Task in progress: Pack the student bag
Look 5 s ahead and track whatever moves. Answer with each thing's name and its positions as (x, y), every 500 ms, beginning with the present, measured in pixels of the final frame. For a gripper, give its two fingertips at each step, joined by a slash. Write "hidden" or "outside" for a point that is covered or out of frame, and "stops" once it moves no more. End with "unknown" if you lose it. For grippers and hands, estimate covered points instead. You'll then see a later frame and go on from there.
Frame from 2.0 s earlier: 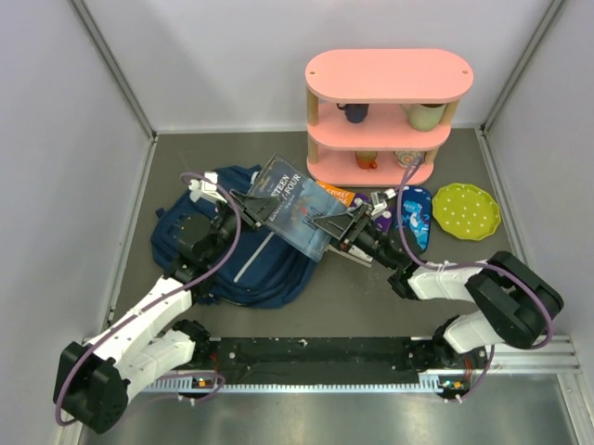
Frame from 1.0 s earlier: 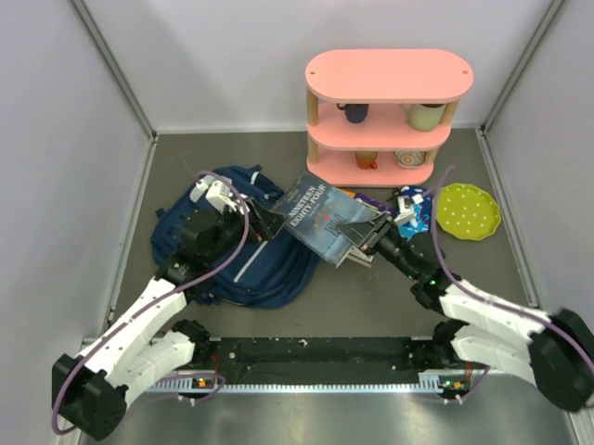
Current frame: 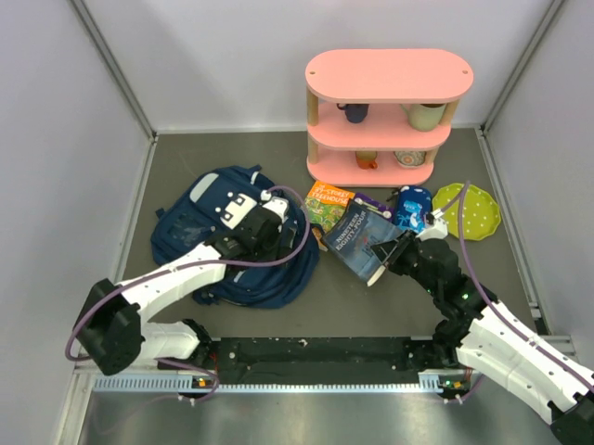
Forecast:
navy blue backpack: (234, 239) (233, 238) (232, 237) (236, 236) (240, 235) (242, 236) (250, 238) (256, 239) stops
dark blue Nineteen Eighty-Four book: (363, 241) (364, 244) (364, 245) (365, 244) (355, 242) (334, 242) (317, 248) (296, 243) hidden hidden hidden
left gripper: (297, 233)/(293, 261) (301, 233)/(295, 256) (303, 233)/(297, 250) (292, 225)/(288, 237) (277, 219)/(273, 229) (261, 219)/(258, 229) (261, 221)/(259, 230) (265, 221)/(262, 230) (265, 220)/(263, 229) (265, 218)/(262, 227) (262, 216)/(259, 225)
right gripper: (370, 247)/(375, 254) (370, 249)/(375, 257) (372, 251)/(376, 258) (374, 250)/(379, 257) (366, 247)/(371, 254) (349, 245)/(355, 252) (332, 249)/(337, 255) (307, 242)/(312, 249) (288, 237)/(292, 244) (272, 232)/(274, 240) (266, 230)/(267, 240)

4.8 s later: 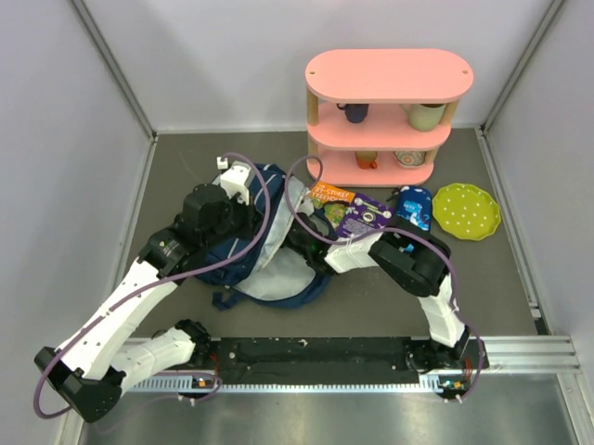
navy blue backpack: (256, 239) (257, 240) (255, 240) (250, 239) (243, 240) (236, 241) stops
left gripper: (263, 215)/(260, 224) (261, 218)/(258, 227) (260, 218)/(258, 227) (259, 220)/(256, 229) (255, 228)/(251, 238) (256, 234)/(250, 247) (275, 226)/(263, 249) (331, 208)/(323, 229) (352, 209)/(347, 230) (357, 213)/(352, 233) (358, 218)/(353, 238)
right gripper: (266, 229)/(268, 236) (266, 231)/(265, 248) (269, 233)/(267, 251) (273, 230)/(270, 248) (296, 228)/(295, 246) (329, 230)/(341, 249) (361, 230)/(371, 245) (366, 239)/(376, 254) (370, 241)/(379, 256) (372, 244)/(381, 258) (376, 248)/(384, 261)

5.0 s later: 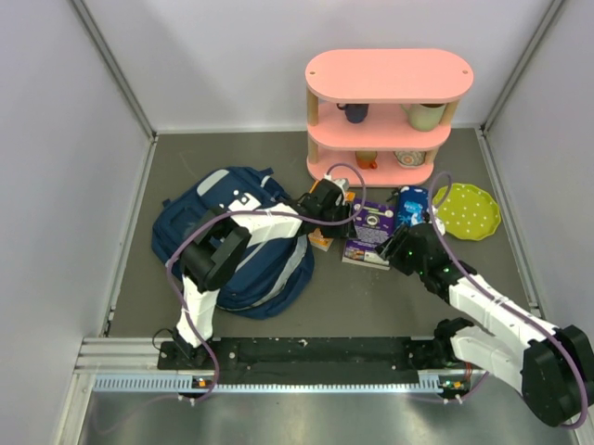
purple book: (369, 233) (370, 233) (371, 233) (372, 230) (373, 228) (371, 228) (372, 223) (373, 217) (374, 215) (376, 219) (371, 222)
left gripper: (358, 219)/(354, 238) (358, 220)/(352, 240) (357, 222)/(351, 242) (361, 221)/(356, 237) (364, 220)/(360, 233) (361, 222)/(357, 233) (358, 222)/(353, 230) (353, 221)/(349, 227) (349, 219)/(343, 225) (345, 214)/(332, 225) (348, 205)/(336, 215)
right gripper: (376, 248)/(384, 261) (378, 248)/(385, 260) (379, 247)/(385, 259) (379, 246)/(385, 258) (377, 246)/(384, 258) (376, 245)/(383, 258) (371, 239)/(379, 251) (366, 231)/(373, 241) (363, 226)/(370, 235) (365, 228)/(372, 237) (362, 233)/(369, 240)

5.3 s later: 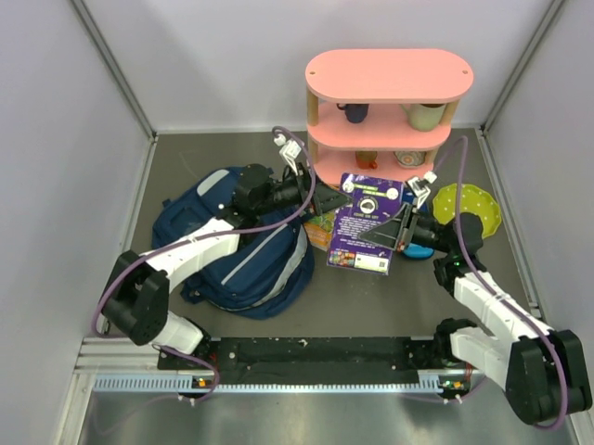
purple book: (366, 223) (361, 223) (331, 215) (300, 202) (300, 199) (303, 202) (304, 203) (308, 204) (337, 211) (366, 226) (372, 231)
left gripper: (352, 198)/(343, 208) (352, 198)/(346, 205) (319, 195)/(314, 202) (284, 191)/(279, 199) (283, 189)/(279, 197) (289, 190)/(285, 197) (290, 191)/(285, 199) (291, 192)/(284, 202) (290, 209)/(275, 231) (302, 245)/(296, 274) (301, 242)/(294, 275)
right gripper: (359, 236)/(366, 243) (356, 235)/(362, 241) (355, 226)/(364, 234) (343, 236)/(354, 246) (331, 229)/(342, 241) (322, 218)/(331, 229) (320, 216)/(328, 225) (321, 218)/(328, 227) (344, 223)/(350, 231) (369, 237)/(375, 245) (374, 242)/(379, 249)

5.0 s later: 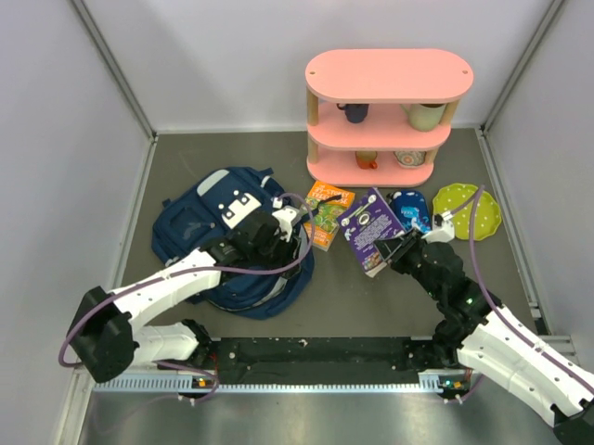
purple book: (372, 232) (369, 235) (363, 238) (329, 241) (302, 244) (270, 239) (245, 232) (245, 234) (246, 242) (242, 241) hidden
left gripper: (301, 241)/(293, 274) (294, 241)/(288, 262) (269, 226)/(264, 239) (259, 221)/(256, 232) (261, 218)/(259, 229) (261, 216)/(258, 227) (256, 213)/(254, 225) (252, 216)/(250, 227) (255, 218)/(252, 229) (260, 218)/(257, 229) (262, 215)/(259, 226)
right gripper: (374, 242)/(380, 249) (372, 244)/(378, 251) (366, 247)/(371, 255) (340, 249)/(347, 256) (316, 249)/(323, 254) (281, 242)/(287, 248) (258, 236)/(263, 242) (257, 235)/(262, 245) (263, 235)/(258, 252) (262, 247)/(265, 257) (251, 238)/(256, 246)

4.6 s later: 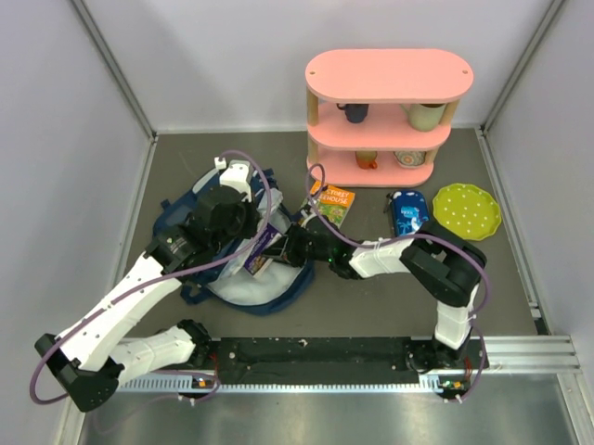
left gripper: (261, 218)/(258, 229) (262, 215)/(259, 226) (261, 215)/(258, 226) (261, 216)/(258, 227) (261, 219)/(258, 230) (261, 224)/(258, 235) (264, 238)/(260, 249) (267, 249)/(259, 262) (264, 250)/(253, 269) (266, 243)/(254, 267) (278, 219)/(273, 245)
right gripper: (262, 250)/(266, 258) (247, 238)/(252, 246) (248, 245)/(255, 253) (249, 247)/(257, 255) (252, 246)/(259, 253) (265, 251)/(274, 258) (295, 250)/(308, 262) (320, 249)/(337, 265) (340, 247)/(356, 265) (353, 242)/(368, 260) (353, 233)/(364, 248)

